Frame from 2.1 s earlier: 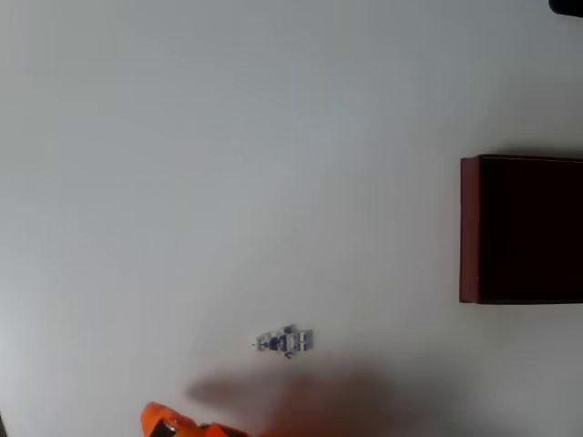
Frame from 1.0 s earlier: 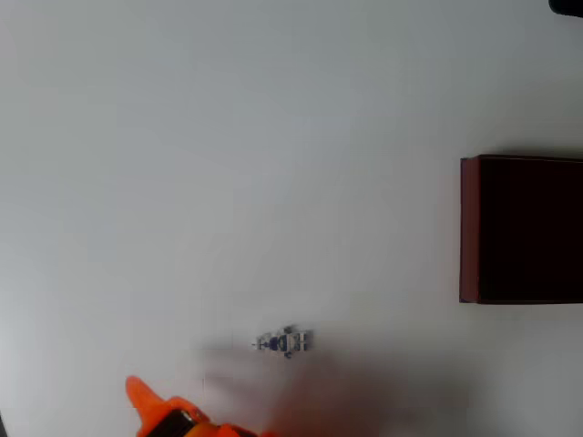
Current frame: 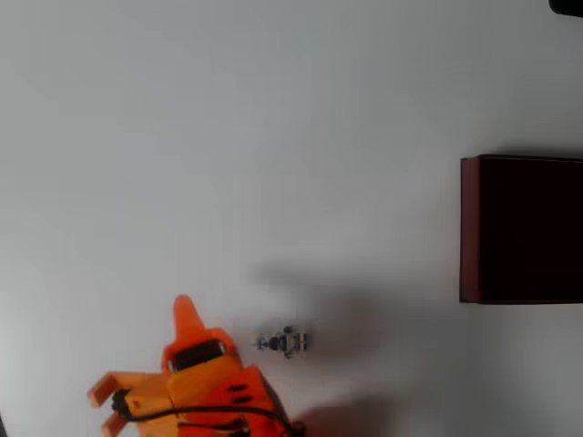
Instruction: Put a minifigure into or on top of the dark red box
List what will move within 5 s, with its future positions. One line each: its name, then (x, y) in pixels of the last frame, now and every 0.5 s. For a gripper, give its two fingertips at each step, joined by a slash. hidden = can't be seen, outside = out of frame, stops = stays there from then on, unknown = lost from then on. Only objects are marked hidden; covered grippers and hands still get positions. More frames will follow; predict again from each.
gripper: (199, 346)/(183, 304) (201, 389)/(218, 331) (190, 383)/(196, 326) (227, 362)/(239, 307) (236, 362)/(249, 310) (239, 362)/(256, 313) (238, 374)/(248, 324) (248, 370)/(257, 325) (255, 363)/(263, 334) (255, 363)/(258, 352) (254, 365)/(260, 346)

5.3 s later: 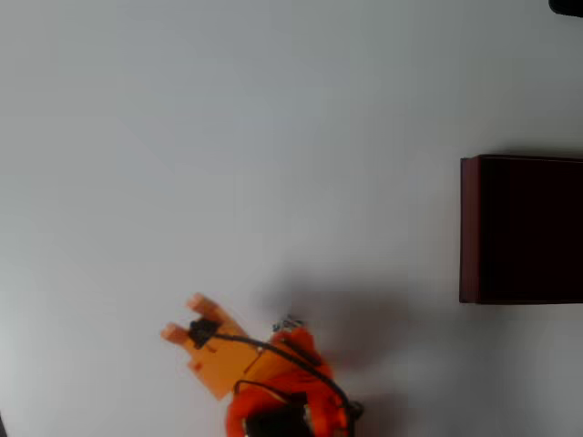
white and blue minifigure: (283, 333) (283, 333) (283, 333) hidden hidden hidden hidden hidden (478, 232) (505, 230) hidden
gripper: (266, 372)/(290, 341) (259, 372)/(307, 356) (245, 355)/(299, 364) (259, 353)/(308, 364) (262, 342)/(291, 348) (263, 337)/(275, 339) (264, 336)/(273, 337) (325, 291)/(335, 291) (469, 259)/(479, 258) (521, 246)/(548, 244) (492, 230)/(531, 210)

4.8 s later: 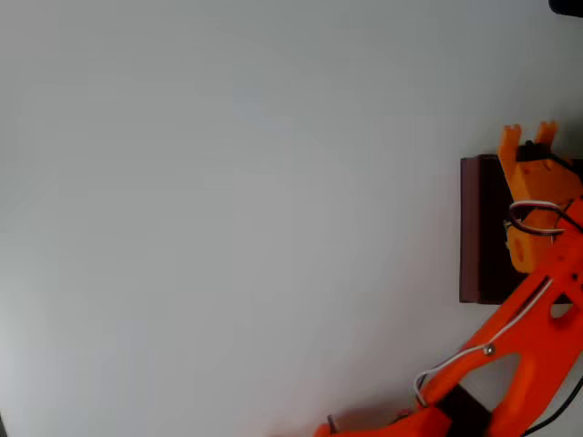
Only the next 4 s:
white and blue minifigure: (521, 229) hidden (517, 242) stops
gripper: (519, 245)/(562, 235) (385, 221)/(412, 189) (282, 256)/(283, 252) (244, 267)/(244, 267) (237, 307)/(237, 307) (239, 334)/(239, 334) (227, 343)/(227, 343) stops

